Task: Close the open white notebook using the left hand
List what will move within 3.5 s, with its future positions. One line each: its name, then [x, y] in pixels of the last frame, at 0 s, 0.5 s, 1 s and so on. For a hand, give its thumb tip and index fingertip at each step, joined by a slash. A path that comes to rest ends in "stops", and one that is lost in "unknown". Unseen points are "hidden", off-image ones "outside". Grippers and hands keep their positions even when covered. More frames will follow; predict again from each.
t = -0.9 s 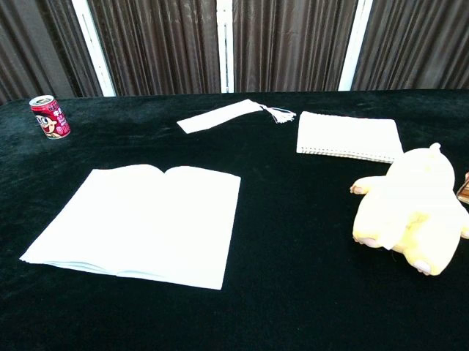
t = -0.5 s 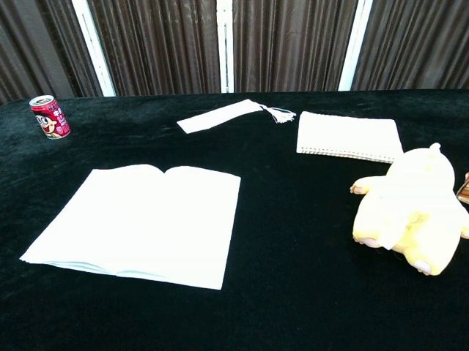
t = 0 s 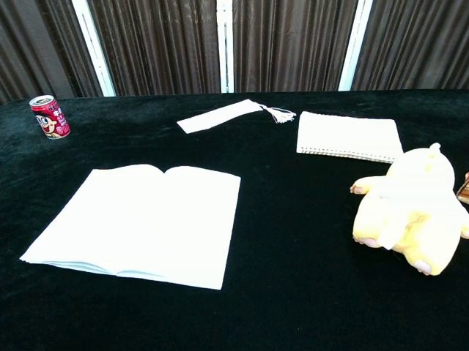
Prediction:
white notebook: [142, 222] [142, 222] [142, 222] [142, 222] [144, 220] [148, 217] [155, 197] [171, 197]
left robot hand: outside [0, 252]/[48, 171] [26, 259]/[74, 176] [47, 268]/[96, 186] [55, 268]/[103, 188] [59, 259]/[107, 181] [76, 205]/[117, 150] [100, 187]/[145, 124]

